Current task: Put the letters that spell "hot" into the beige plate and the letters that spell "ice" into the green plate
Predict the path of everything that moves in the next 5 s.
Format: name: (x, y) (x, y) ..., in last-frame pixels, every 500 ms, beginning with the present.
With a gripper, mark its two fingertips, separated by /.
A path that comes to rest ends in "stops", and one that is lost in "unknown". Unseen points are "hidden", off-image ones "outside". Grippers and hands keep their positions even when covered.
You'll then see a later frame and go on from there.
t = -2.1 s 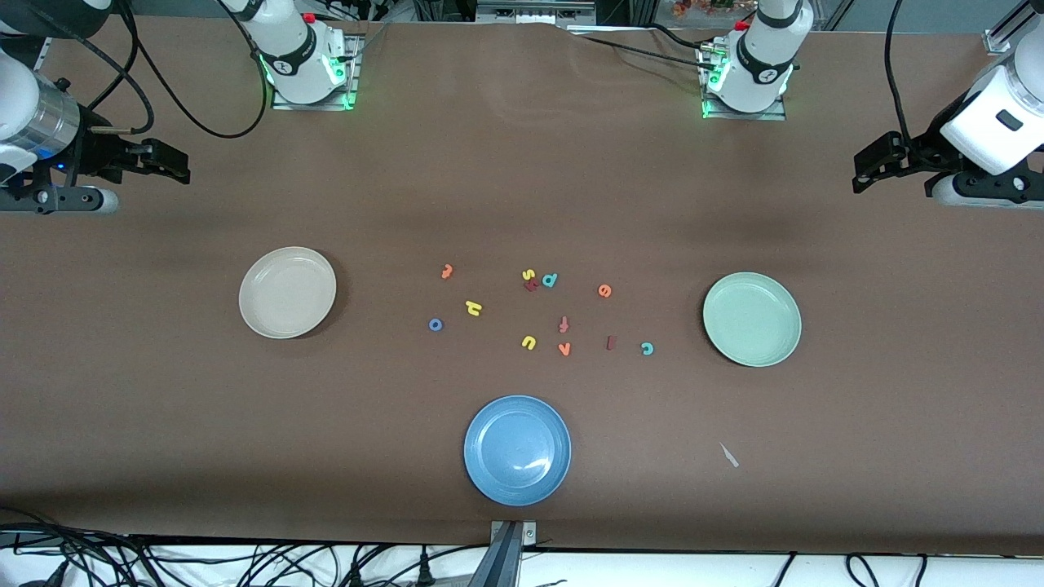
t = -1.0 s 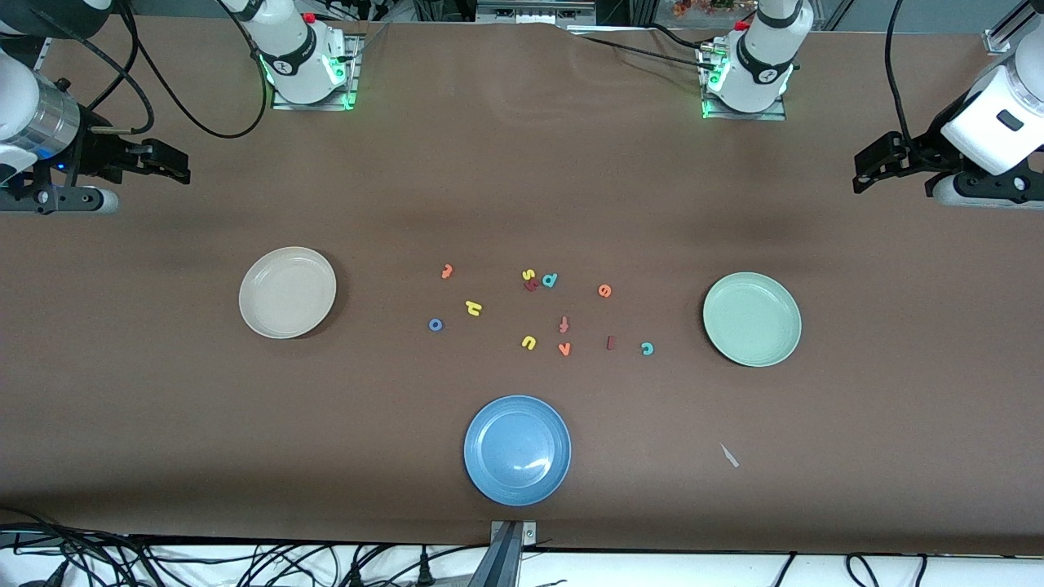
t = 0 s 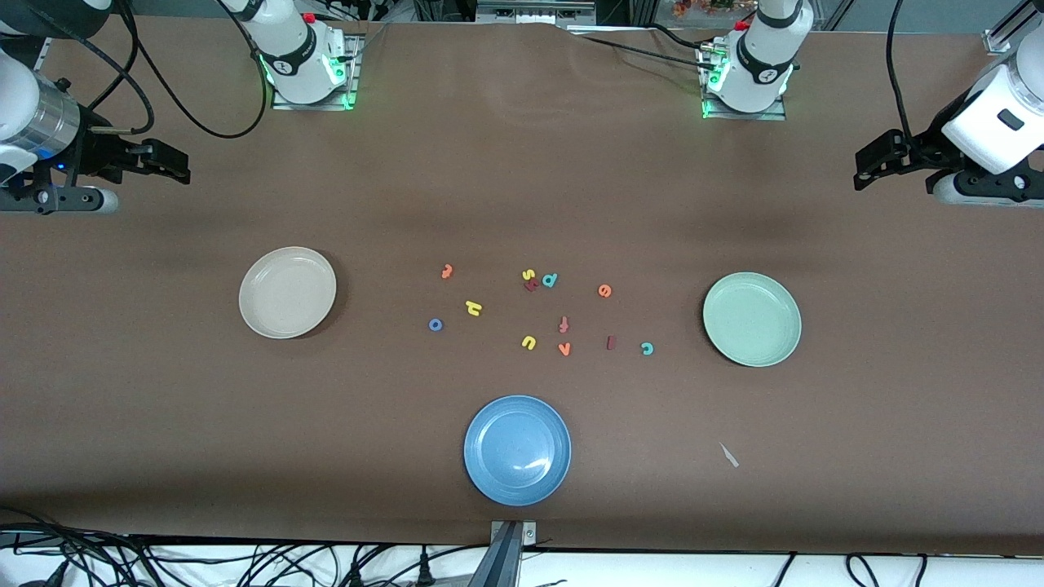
robot's left gripper: (857, 183)/(923, 186) (859, 183)/(925, 187) (845, 221)/(908, 225) (780, 240)/(841, 251) (706, 250)/(758, 274) (663, 311)/(700, 343) (647, 324)/(676, 360) (643, 332)/(664, 369) (641, 332)/(657, 363) (644, 342)/(650, 355) (669, 341)/(675, 352)
robot's right gripper: (125, 178)/(186, 179) (125, 178)/(186, 179) (125, 178)/(186, 179) (126, 179)/(188, 180) (133, 184)/(194, 185) (195, 219)/(251, 223) (306, 257)/(353, 271) (372, 273)/(410, 295) (409, 261)/(442, 284) (424, 259)/(456, 281) (433, 264)/(454, 278)

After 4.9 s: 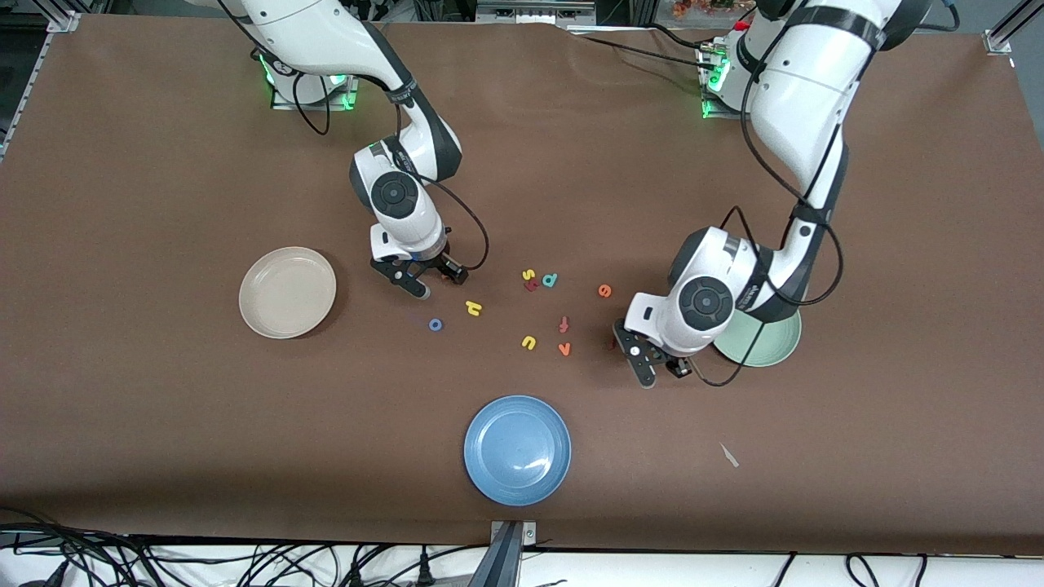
orange letter t: hidden (445, 272) (440, 276) (408, 281) (359, 285) (309, 289) (290, 293) hidden (290, 293) stops
robot's left gripper: (657, 345)/(662, 355) (739, 329)/(747, 339) (742, 322)/(749, 331) (714, 311)/(741, 343) (634, 299)/(672, 326) (596, 311)/(637, 330) (597, 317)/(639, 332) (600, 330)/(628, 340) (602, 333)/(620, 340) (609, 338)/(613, 339) (633, 342)/(637, 343)
robot's right gripper: (429, 262)/(455, 279) (442, 266)/(454, 273) (445, 269)/(452, 273) (378, 271)/(386, 275) (318, 264)/(327, 266) (273, 276)/(282, 277) (278, 287)/(316, 291) (325, 293)/(365, 305) (374, 306)/(414, 319) (409, 307)/(449, 316) (411, 312)/(450, 319)

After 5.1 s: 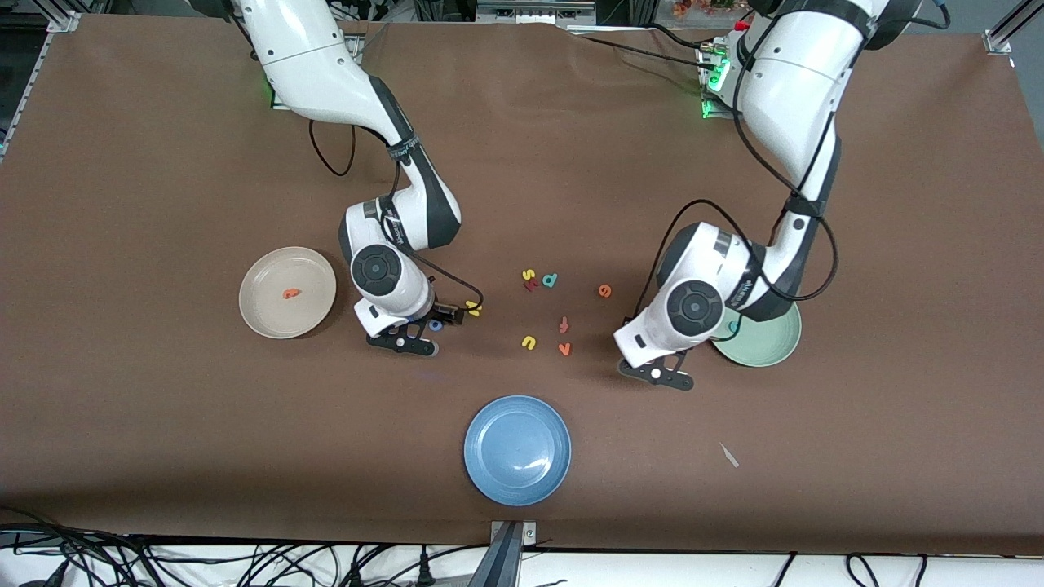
blue letter o: (436, 324) hidden hidden hidden hidden hidden (292, 285) hidden (294, 280) stops
robot's left gripper: (645, 338)/(649, 339) (705, 310)/(709, 311) (746, 296)/(750, 297) (736, 291)/(764, 295) (663, 260)/(710, 262) (600, 276)/(642, 265) (586, 292)/(622, 279) (589, 292)/(611, 284) (592, 292)/(603, 288) (641, 294)/(652, 290) (729, 300)/(741, 298)
robot's right gripper: (411, 312)/(449, 320) (414, 315)/(446, 321) (422, 319)/(438, 322) (424, 318)/(436, 320) (394, 318)/(407, 320) (320, 298)/(334, 299) (271, 280)/(291, 278) (304, 281)/(346, 281) (385, 282)/(427, 274) (422, 295)/(459, 273) (444, 312)/(478, 288)

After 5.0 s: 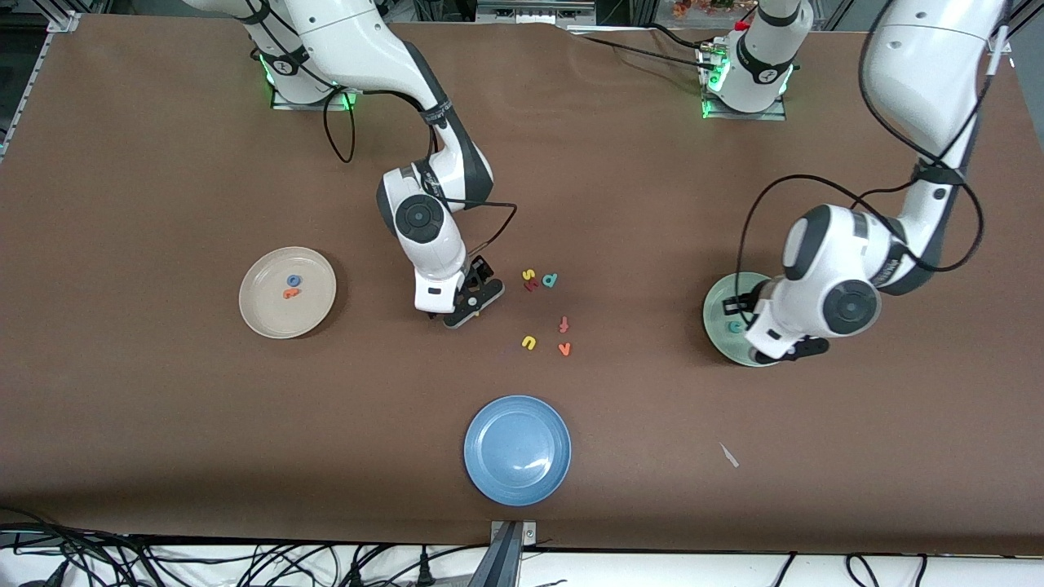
yellow letter h: hidden hidden hidden hidden hidden hidden hidden (294, 290) (308, 287) (320, 284) (320, 284)
robot's left gripper: (734, 300)/(746, 298) (730, 298)/(741, 297) (711, 296)/(745, 292) (743, 273)/(793, 267) (785, 252)/(844, 253) (826, 234)/(890, 236) (833, 208)/(898, 209) (856, 201)/(922, 200) (843, 178)/(912, 181) stops
robot's right gripper: (445, 312)/(479, 288) (453, 312)/(482, 290) (465, 309)/(480, 297) (469, 308)/(477, 302) (472, 306)/(475, 304) (469, 305)/(473, 302) (399, 308)/(403, 305) (296, 283)/(300, 281) (275, 280)/(296, 272) (264, 276)/(309, 276) (275, 274)/(320, 281)

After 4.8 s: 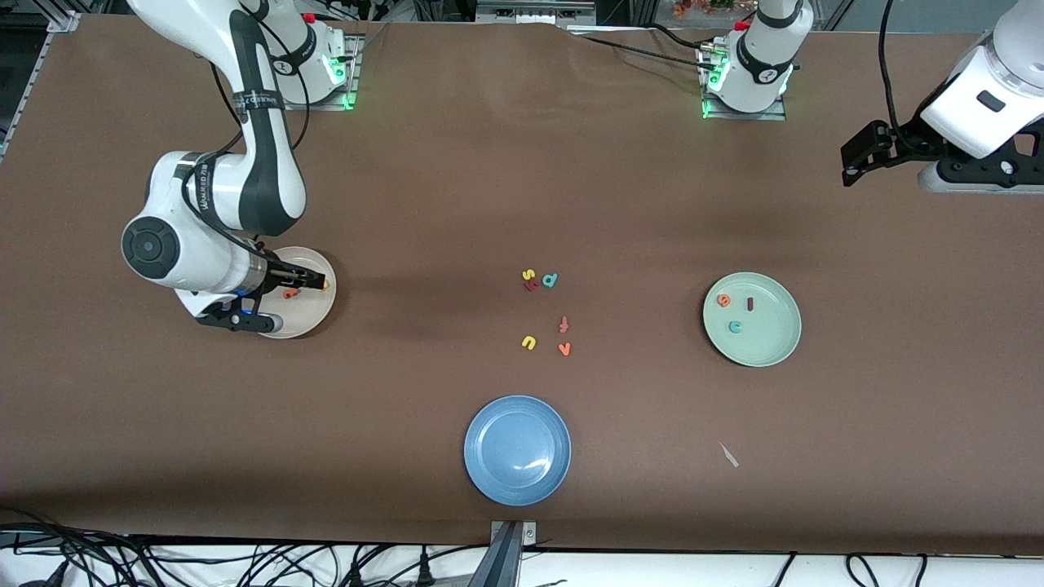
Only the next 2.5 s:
robot's right gripper: (272, 276)/(317, 282) (261, 276)/(307, 284) (215, 268)/(266, 270) (158, 206)/(215, 206) (132, 157)/(192, 158) (138, 159)/(198, 158)

